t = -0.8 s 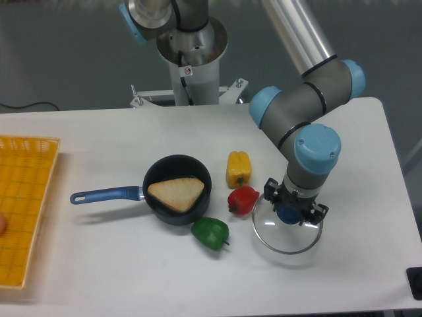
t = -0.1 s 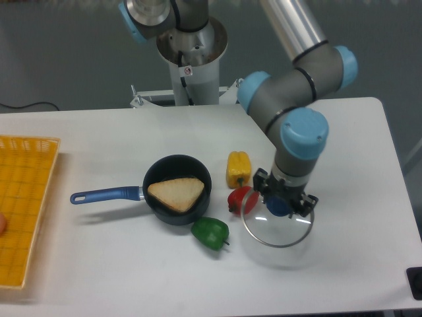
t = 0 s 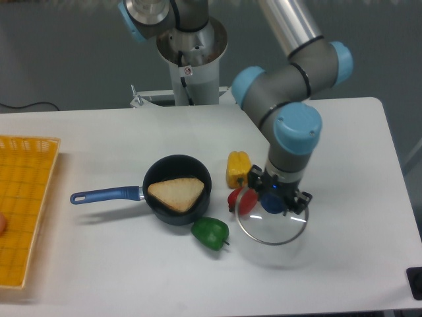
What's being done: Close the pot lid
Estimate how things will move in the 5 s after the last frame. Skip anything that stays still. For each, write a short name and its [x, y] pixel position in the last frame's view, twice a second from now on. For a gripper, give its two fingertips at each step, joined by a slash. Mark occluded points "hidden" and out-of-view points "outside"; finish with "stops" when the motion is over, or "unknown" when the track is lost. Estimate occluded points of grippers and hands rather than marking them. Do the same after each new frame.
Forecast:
glass lid with blue knob: [272, 214] [240, 199] [210, 190] [198, 187] [186, 185] [179, 184] stops
gripper: [283, 211]/[266, 201] [251, 196]/[235, 186] [215, 187]/[199, 178] [205, 185]/[190, 174] [192, 184]/[177, 174] [185, 184]/[171, 174] stops

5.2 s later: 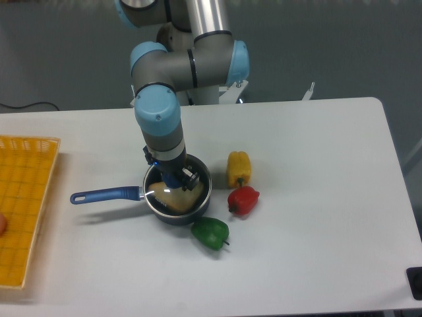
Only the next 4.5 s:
gripper: [182, 186]/[169, 176] [183, 186]/[169, 176] [182, 185]/[169, 175] [183, 185]/[169, 175] [184, 186]/[167, 174] [187, 187]/[164, 171] [195, 182]/[167, 164] [227, 167]/[197, 148] [284, 154]/[259, 128] [315, 178]/[292, 148]

